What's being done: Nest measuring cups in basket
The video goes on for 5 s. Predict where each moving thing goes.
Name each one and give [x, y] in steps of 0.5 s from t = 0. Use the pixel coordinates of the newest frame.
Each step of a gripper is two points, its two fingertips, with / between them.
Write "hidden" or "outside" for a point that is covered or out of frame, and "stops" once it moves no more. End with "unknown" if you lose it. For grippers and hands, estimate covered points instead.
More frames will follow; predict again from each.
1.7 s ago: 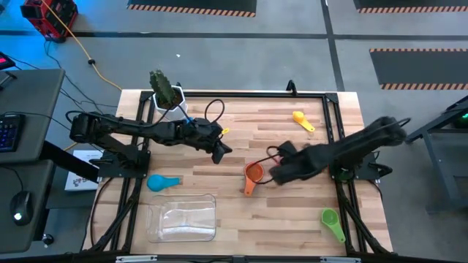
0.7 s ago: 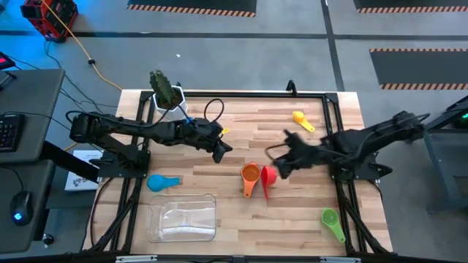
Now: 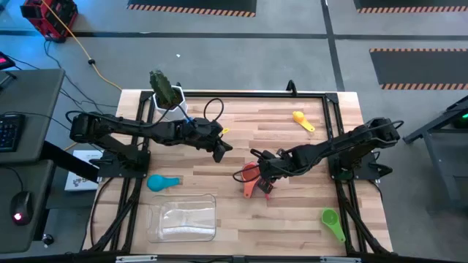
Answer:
red measuring cup: [266, 180] [276, 182] [286, 183] [290, 184] [290, 183] [279, 182] [262, 181] [251, 180] stops
robot's left gripper: [232, 149]/[232, 149] [233, 148]/[233, 148] [234, 148]/[234, 148] [234, 148]/[234, 148] [234, 147]/[234, 147] [231, 131]/[231, 131] [215, 107]/[215, 107] [216, 116]/[216, 116] stops
robot's right gripper: [263, 174]/[263, 173] [279, 171]/[279, 171] [295, 166]/[295, 166] [302, 187]/[308, 186] [296, 185]/[305, 187] [300, 186]/[300, 187] [266, 176]/[266, 176] [260, 171]/[260, 171] [257, 172]/[261, 172] [272, 165]/[282, 163] [302, 131]/[313, 132]

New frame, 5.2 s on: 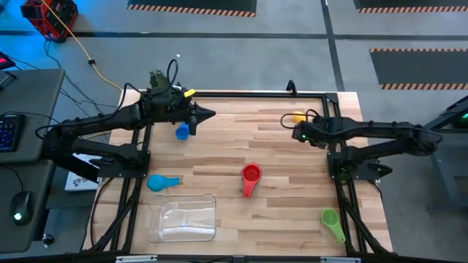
teal measuring cup: [161, 183] [161, 183] [161, 183] [161, 183] [161, 183] [161, 183] [167, 182] [176, 180] [187, 175] [204, 158] [218, 145]
robot's left gripper: [215, 113]/[215, 113] [215, 115]/[215, 115] [215, 120]/[215, 121] [184, 164]/[184, 171] [179, 177]/[173, 184] [180, 178]/[174, 184] [178, 178]/[173, 183] [181, 179]/[181, 180] [202, 163]/[202, 163] [213, 139]/[213, 139] [217, 128]/[217, 128]
robot's right gripper: [301, 138]/[311, 141] [281, 135]/[288, 137] [274, 133]/[280, 134] [275, 132]/[281, 132] [275, 132]/[281, 132] [275, 131]/[282, 131] [275, 131]/[282, 131] [275, 131]/[282, 131] [275, 132]/[281, 133] [273, 132]/[279, 133] [266, 128]/[268, 127]

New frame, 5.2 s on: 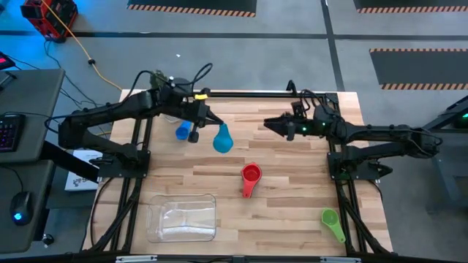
teal measuring cup: [223, 140] [228, 143] [233, 145] [235, 144] [261, 139] [257, 156] [247, 168] [246, 175] [248, 178] stops
robot's left gripper: [222, 123]/[222, 123] [229, 133]/[229, 133] [232, 130]/[232, 130] [233, 127]/[233, 128] [224, 127]/[221, 136] [209, 125]/[207, 129] [207, 124]/[207, 126] [207, 126]/[207, 126] [207, 129]/[207, 129] [207, 129]/[207, 129] [209, 124]/[209, 124]
robot's right gripper: [264, 125]/[264, 121] [250, 149]/[248, 141] [240, 156]/[238, 150] [238, 156]/[237, 153] [262, 153]/[262, 153] [262, 164]/[262, 164] [256, 171]/[256, 171] [260, 177]/[259, 176] [258, 176]/[256, 175] [263, 173]/[255, 168] [272, 170]/[272, 169]

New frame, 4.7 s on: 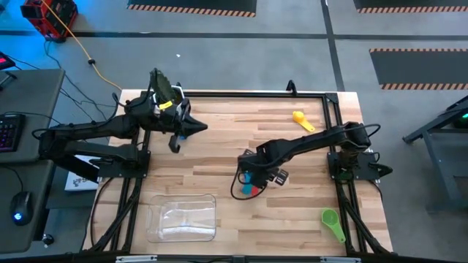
red measuring cup: [254, 178] [254, 177] [254, 177] [252, 175] [249, 171] [248, 167] [247, 167] [249, 169] hidden hidden hidden
teal measuring cup: [250, 178] [251, 176] [252, 175] [251, 175] [249, 171] [245, 166] [245, 166] [248, 169] [255, 171] stops
robot's left gripper: [207, 127]/[207, 127] [217, 141]/[217, 141] [231, 171]/[231, 171] [240, 180]/[240, 180] [243, 182]/[243, 182] [241, 169]/[241, 169] [243, 162]/[243, 162] [251, 164]/[251, 164] [252, 165]/[252, 165] [240, 124]/[240, 124] [231, 111]/[231, 111]
robot's right gripper: [263, 174]/[256, 169] [276, 177]/[276, 177] [268, 182]/[268, 182] [259, 186]/[259, 186] [251, 176]/[251, 176] [257, 175]/[257, 175] [264, 162]/[264, 162] [260, 163]/[260, 163] [267, 158]/[267, 158] [291, 128]/[291, 128] [305, 126]/[312, 133]

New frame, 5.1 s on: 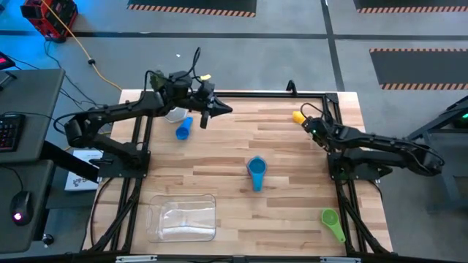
green measuring cup: [333, 223] [333, 223] [333, 223] [333, 223] [333, 223] [322, 218] [309, 212] [297, 206] [278, 176] [261, 170] [258, 171]
robot's left gripper: [232, 110]/[232, 110] [233, 107]/[233, 107] [233, 104]/[233, 104] [233, 106]/[233, 106] [233, 104]/[233, 104] [233, 104]/[233, 104] [233, 104]/[233, 104] [231, 95]/[231, 95] [214, 96]/[214, 96] stops
robot's right gripper: [307, 127]/[314, 135] [308, 129]/[315, 136] [307, 127]/[314, 135] [297, 161]/[305, 158] [318, 203]/[330, 200] [318, 222]/[331, 219] [321, 222]/[327, 221] [302, 212]/[302, 212] [270, 169]/[270, 169] [254, 167]/[254, 167] [252, 165]/[255, 166]

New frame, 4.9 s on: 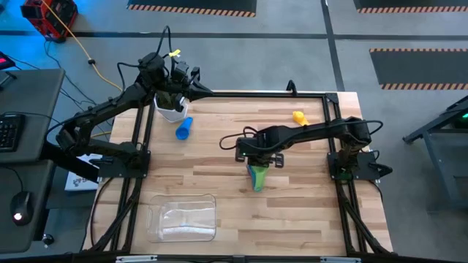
yellow measuring cup: [303, 121] [303, 121] [303, 121] [303, 121] [303, 120] [302, 120] [302, 120] [290, 122] [278, 129] [265, 152] [257, 168]
robot's left gripper: [213, 94]/[213, 94] [213, 94]/[213, 94] [213, 94]/[213, 94] [216, 88]/[216, 88] [221, 85]/[221, 86] stops
robot's right gripper: [253, 164]/[255, 165] [255, 162]/[261, 162] [276, 147]/[287, 145] [300, 134]/[309, 137] [308, 130]/[314, 137] [308, 125]/[312, 133] [312, 129]/[313, 131] [300, 110]/[300, 110] [280, 126]/[280, 126] [262, 156]/[262, 156] [259, 163]/[259, 163]

